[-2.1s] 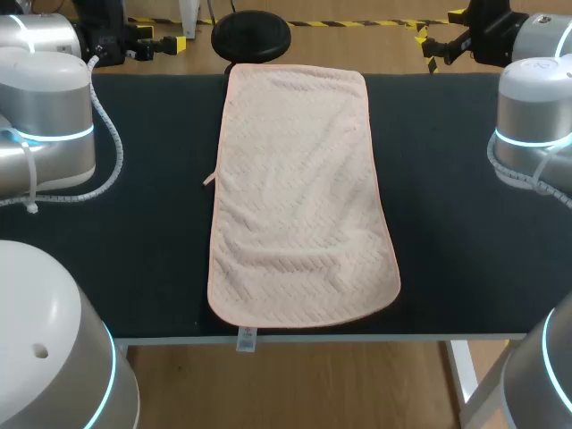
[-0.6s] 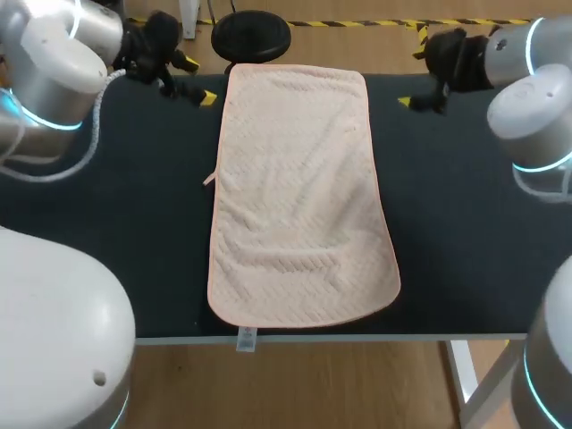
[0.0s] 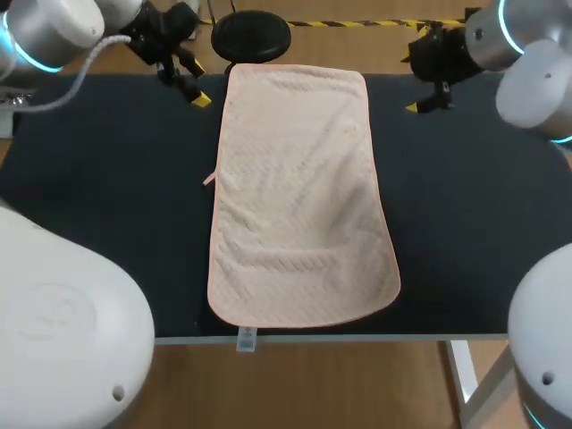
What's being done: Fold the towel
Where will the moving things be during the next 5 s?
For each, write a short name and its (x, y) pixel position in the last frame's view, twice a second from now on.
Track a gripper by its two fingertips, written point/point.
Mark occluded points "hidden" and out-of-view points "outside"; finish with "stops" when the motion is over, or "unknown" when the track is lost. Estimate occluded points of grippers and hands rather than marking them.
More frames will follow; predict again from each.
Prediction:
pink towel: (301, 199) (301, 199) (301, 199) (301, 199) (301, 199) (301, 199) (301, 199) (301, 199) (301, 198) (299, 170) (297, 141)
robot's left gripper: (205, 76)/(209, 102) (225, 97)/(222, 127) (229, 121)/(227, 149) (231, 122)/(228, 150) (238, 133)/(234, 161) (235, 138)/(231, 165) (236, 146)/(232, 171) (236, 148)/(233, 169) (235, 158)/(234, 160) (236, 140)/(236, 140) (230, 73)/(230, 73)
robot's right gripper: (406, 109)/(400, 67) (385, 140)/(380, 102) (374, 160)/(369, 126) (370, 159)/(363, 125) (365, 175)/(360, 144) (360, 174)/(357, 144) (360, 175)/(356, 147) (359, 174)/(355, 151) (357, 166)/(356, 163) (360, 147)/(360, 147) (365, 87)/(365, 86)

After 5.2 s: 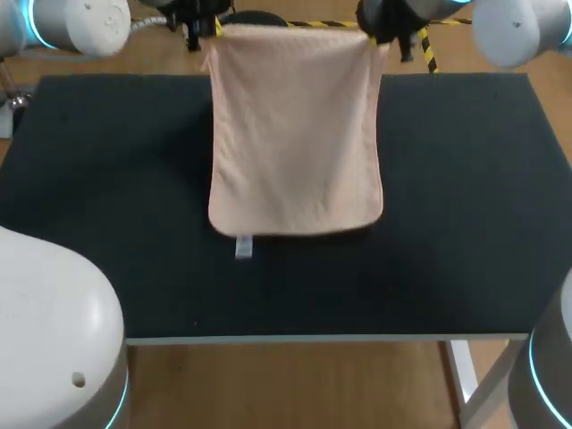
pink towel: (296, 130) (299, 64) (304, 55) (308, 107) (311, 155) (312, 172) stops
robot's left gripper: (220, 34)/(220, 35) outside outside (233, 60)/(233, 60) (232, 114)/(232, 115) (241, 131)/(241, 131) (251, 127)/(251, 127) (236, 113)/(236, 128) (217, 117)/(212, 144) stops
robot's right gripper: (370, 46)/(370, 45) outside outside (386, 57)/(386, 57) (392, 122)/(391, 121) (384, 144)/(384, 143) (371, 137)/(371, 135) (375, 140)/(373, 111) (374, 150)/(369, 113) (376, 151)/(369, 114) (381, 141)/(384, 105)

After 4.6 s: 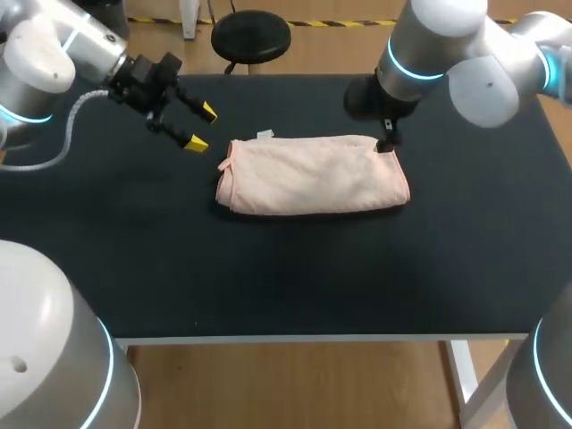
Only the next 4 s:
robot's right gripper: (376, 151)/(369, 114) (384, 141)/(389, 107) (385, 138)/(400, 115) (389, 155)/(407, 149) (391, 167)/(410, 171) (386, 171)/(405, 180) (376, 171)/(395, 181) (361, 171)/(378, 180) (358, 170)/(362, 171)

